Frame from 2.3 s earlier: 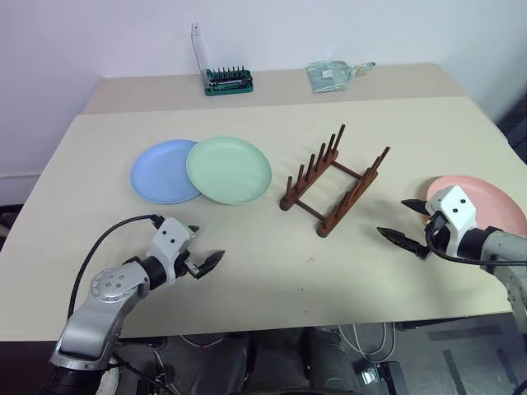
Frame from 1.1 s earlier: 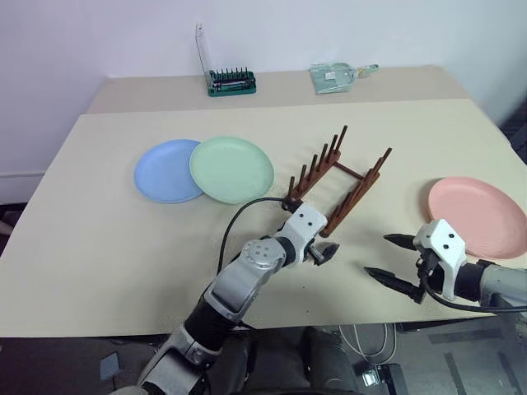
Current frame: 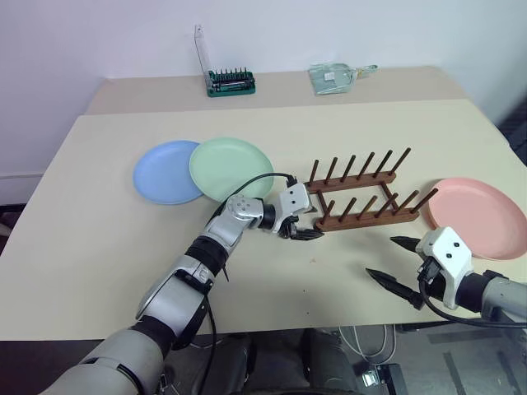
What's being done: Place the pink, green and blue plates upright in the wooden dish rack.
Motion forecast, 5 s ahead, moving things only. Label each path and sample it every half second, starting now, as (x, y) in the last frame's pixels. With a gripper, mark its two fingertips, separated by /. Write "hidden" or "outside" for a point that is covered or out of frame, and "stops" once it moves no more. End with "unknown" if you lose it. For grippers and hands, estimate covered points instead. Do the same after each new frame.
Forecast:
wooden dish rack: (365, 195) (361, 194) (355, 179) (352, 171) (352, 170) (350, 170) (351, 170) (348, 168) (348, 168) (351, 169) (353, 170)
pink plate: (478, 218) (476, 216) (476, 216) (476, 216) (477, 216) (488, 177) (424, 67) (404, 105) (406, 136) (411, 138) (413, 139)
green plate: (231, 171) (228, 172) (228, 172) (227, 172) (228, 172) (225, 172) (225, 172) (221, 171) (221, 171) (226, 171) (229, 170)
blue plate: (175, 172) (170, 174) (170, 174) (170, 174) (171, 174) (169, 174) (167, 174) (164, 174) (164, 174) (168, 173) (170, 171)
left gripper: (324, 235)/(318, 210) (339, 242)/(333, 229) (331, 223)/(326, 216) (318, 213)/(312, 207) (331, 221)/(325, 212) (324, 212)/(318, 202) (310, 204)/(305, 195) (307, 200)/(301, 192) (306, 199)/(301, 191) (246, 170)/(222, 167) (198, 153)/(162, 154)
right gripper: (366, 268)/(390, 238) (394, 235)/(399, 229) (387, 213)/(392, 209) (394, 207)/(411, 192) (426, 231)/(444, 218) (456, 200)/(463, 192) (425, 76)/(433, 74) (413, 103)/(421, 101) (414, 100)/(422, 100) (350, 158)/(358, 143) (297, 210)/(305, 183)

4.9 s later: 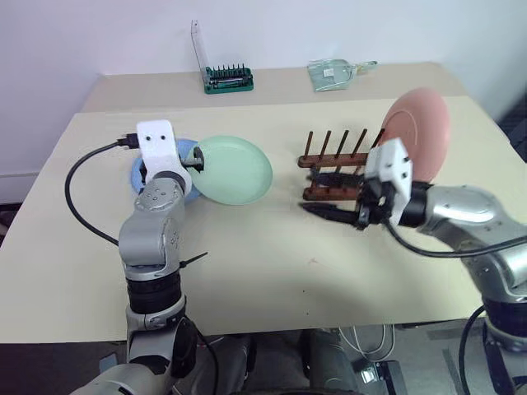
wooden dish rack: (353, 170) (352, 170) (352, 170) (350, 169) (347, 168) (346, 168) (346, 168) (346, 168) (345, 168) (342, 167) (348, 169)
pink plate: (414, 139) (411, 139) (412, 139) (410, 138) (405, 136) (403, 136) (403, 136) (403, 136) (401, 135) (398, 135) (405, 138)
green plate: (230, 170) (230, 171) (248, 147) (274, 108) (301, 102) (337, 93) (359, 91) (366, 107) (363, 131) (359, 137) (366, 139)
left gripper: (198, 146)/(160, 148) (196, 165)/(175, 166) (205, 137)/(200, 140) (225, 92)/(221, 97) (178, 44)/(159, 58) (214, 129)/(193, 126) (268, 219)/(252, 198) (274, 232)/(259, 209) (249, 193)/(224, 180) (164, 139)/(126, 151) (156, 170)/(138, 176)
right gripper: (299, 205)/(306, 177) (294, 218)/(303, 195) (287, 201)/(296, 169) (275, 173)/(278, 146) (296, 159)/(294, 152) (335, 120)/(339, 117) (362, 95)/(370, 93) (371, 94)/(379, 93) (366, 87)/(385, 74) (313, 110)/(340, 65) (274, 177)/(289, 136)

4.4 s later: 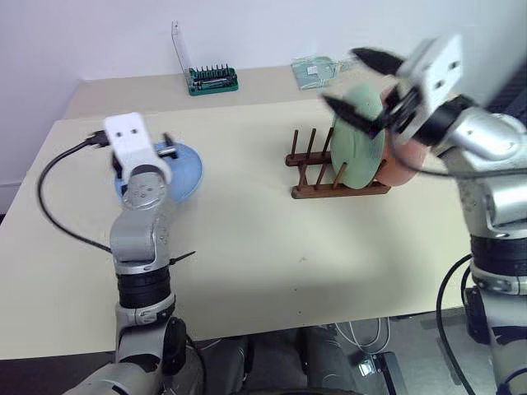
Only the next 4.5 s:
pink plate: (396, 134) (404, 137) (408, 139) (400, 137) stops
green plate: (357, 137) (364, 139) (368, 140) (361, 138) stops
blue plate: (159, 174) (174, 175) (197, 165) (245, 117) (258, 112) (288, 82) (309, 86) (314, 125) (316, 139) (318, 139)
left gripper: (166, 133)/(124, 146) (158, 163)/(135, 171) (159, 173)/(153, 176) (196, 108)/(192, 113) (167, 77)/(143, 85) (201, 130)/(174, 127) (248, 188)/(230, 174) (262, 208)/(246, 192) (252, 213)/(237, 198) (229, 216)/(214, 204)
right gripper: (321, 96)/(350, 50) (282, 163)/(299, 122) (252, 212)/(257, 173) (255, 188)/(253, 152) (261, 171)/(257, 158) (286, 110)/(290, 105) (303, 85)/(312, 83) (305, 105)/(313, 104) (338, 142)/(363, 132) (390, 201)/(417, 184)

